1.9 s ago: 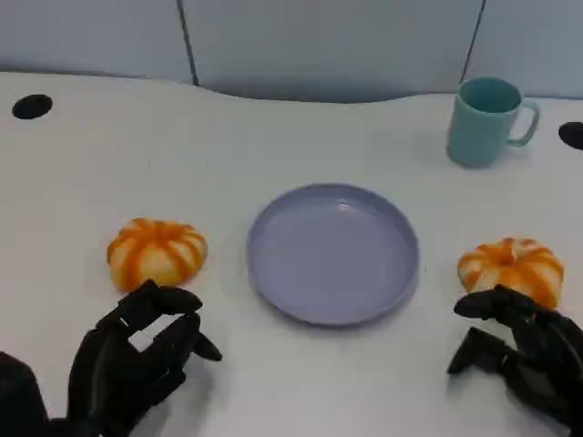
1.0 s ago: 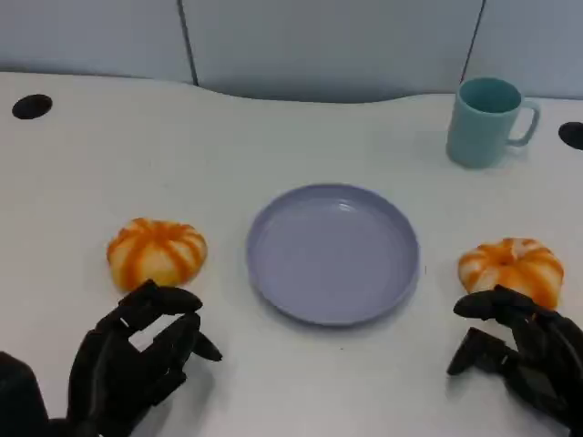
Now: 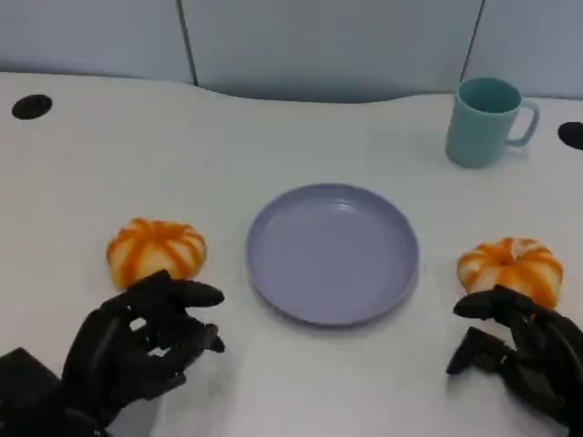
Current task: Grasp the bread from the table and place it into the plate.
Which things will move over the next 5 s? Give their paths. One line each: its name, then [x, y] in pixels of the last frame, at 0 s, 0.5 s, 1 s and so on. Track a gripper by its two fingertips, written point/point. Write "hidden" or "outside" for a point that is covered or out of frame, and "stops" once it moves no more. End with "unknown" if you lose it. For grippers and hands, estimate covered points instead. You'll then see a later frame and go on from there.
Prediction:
orange-striped round bread: [157, 256] [157, 256] [157, 256] [157, 256] [157, 256] [157, 256] [156, 258] [155, 260] [153, 261] [157, 223] [191, 163]
left gripper: [223, 349]/[223, 297] [215, 310]/[224, 229] [189, 309]/[218, 194] [168, 300]/[199, 195] [161, 293]/[194, 210] [160, 288]/[194, 226] [164, 286]/[194, 235] [170, 285]/[195, 241] [177, 286]/[193, 242] [184, 257]/[197, 211] [213, 208]/[231, 164]
right gripper: [447, 372]/[455, 310] [445, 370]/[452, 307] [442, 368]/[449, 305] [442, 369]/[450, 307] [442, 370]/[450, 308] [449, 385]/[458, 321] [453, 393]/[462, 329] [455, 398]/[464, 334] [454, 395]/[464, 331] [451, 387]/[461, 324] [448, 381]/[457, 318]

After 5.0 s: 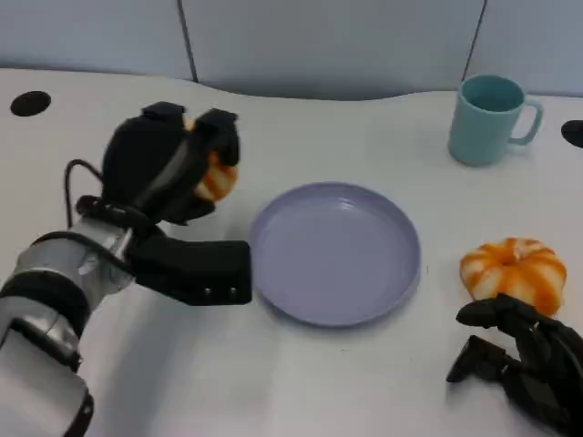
orange-striped round bread: [191, 163] [273, 162] [331, 202] [339, 225] [351, 249] [357, 263] [361, 267] stops
left gripper: [213, 208]/[231, 164] [288, 203]/[315, 165] [342, 244]/[373, 206] [338, 258]/[383, 222] [335, 254]/[389, 211] [341, 241]/[383, 176] [310, 232]/[332, 156] [269, 247]/[274, 172] [257, 282]/[231, 224] [219, 331]/[193, 276] [214, 350]/[194, 293]
right gripper: [448, 381]/[457, 318] [445, 379]/[454, 316] [440, 379]/[448, 316] [438, 381]/[446, 318] [437, 382]/[445, 319] [437, 381]/[445, 317] [438, 379]/[447, 316] [439, 380]/[447, 317] [438, 383]/[446, 320] [436, 381]/[445, 318] [442, 375]/[451, 313]

